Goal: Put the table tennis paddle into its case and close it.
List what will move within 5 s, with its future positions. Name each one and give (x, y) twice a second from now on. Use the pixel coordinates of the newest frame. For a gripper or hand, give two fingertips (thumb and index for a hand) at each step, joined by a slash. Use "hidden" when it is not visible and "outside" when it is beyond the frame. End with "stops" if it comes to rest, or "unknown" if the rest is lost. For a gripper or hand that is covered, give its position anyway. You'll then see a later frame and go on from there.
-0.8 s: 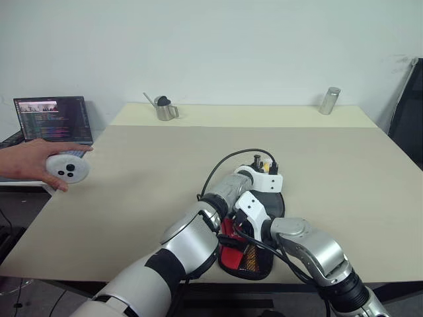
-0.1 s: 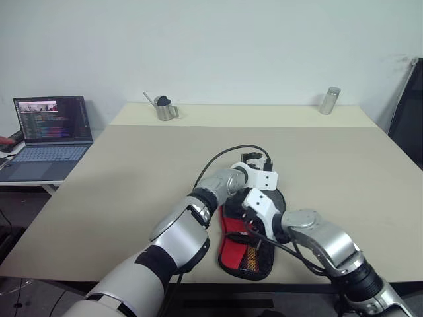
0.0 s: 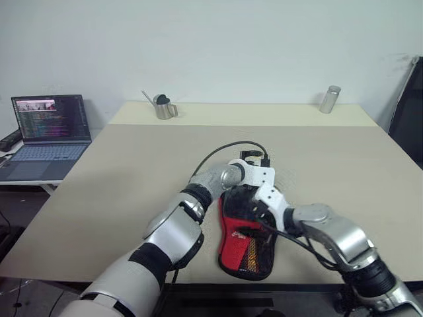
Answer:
red and black paddle case: (248, 228) (245, 227) (242, 226) (241, 226) (244, 225) (243, 226) (241, 227) (239, 227) (240, 227) (242, 227) (245, 228)
white plush keychain: (256, 163) (254, 164) (252, 165) (252, 166) (255, 166) (254, 167) (252, 169) (250, 170) (252, 170) (273, 166) (296, 185)
white handheld controller: hidden hidden hidden hidden hidden hidden (8, 155) (9, 171) (11, 167) (21, 176) hidden
left gripper: (270, 173)/(264, 154) (252, 179)/(246, 177) (234, 185)/(229, 201) (225, 186)/(222, 215) (247, 180)/(247, 203) (254, 188)/(257, 205) (252, 191)/(257, 207) (250, 192)/(254, 207) (251, 192)/(256, 207) (254, 192)/(260, 205) (256, 191)/(262, 205)
right gripper: (239, 207)/(235, 230) (249, 200)/(246, 218) (259, 192)/(257, 205) (271, 183)/(268, 193) (276, 161)/(265, 171) (267, 146)/(249, 151) (255, 160)/(241, 159) (247, 166)/(235, 166) (246, 166)/(242, 168) (267, 162)/(264, 166) (292, 179)/(288, 185)
human hand on the left: outside outside outside outside outside outside (3, 157)/(36, 163) (3, 173)/(35, 180) (5, 170)/(39, 176) (10, 176)/(56, 186) outside

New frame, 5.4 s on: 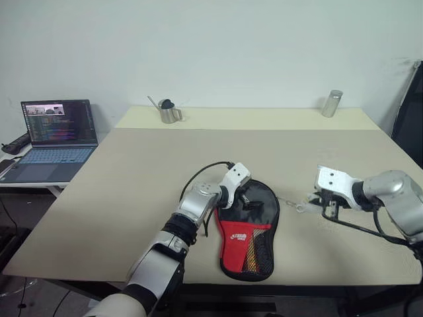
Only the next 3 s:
white plush keychain: (317, 203) (319, 262) (318, 313) (309, 288) (296, 248) (301, 248) (305, 248)
left gripper: (257, 191)/(263, 204) (259, 190)/(265, 203) (259, 189)/(265, 201) (259, 189)/(265, 201) (259, 189)/(265, 201) (247, 184)/(253, 201) (172, 186)/(182, 211)
right gripper: (313, 195)/(309, 202) (318, 255)/(317, 268) (320, 310)/(323, 316) (308, 283)/(310, 292) (292, 238)/(291, 250) (310, 236)/(321, 272) (340, 179)/(342, 207)

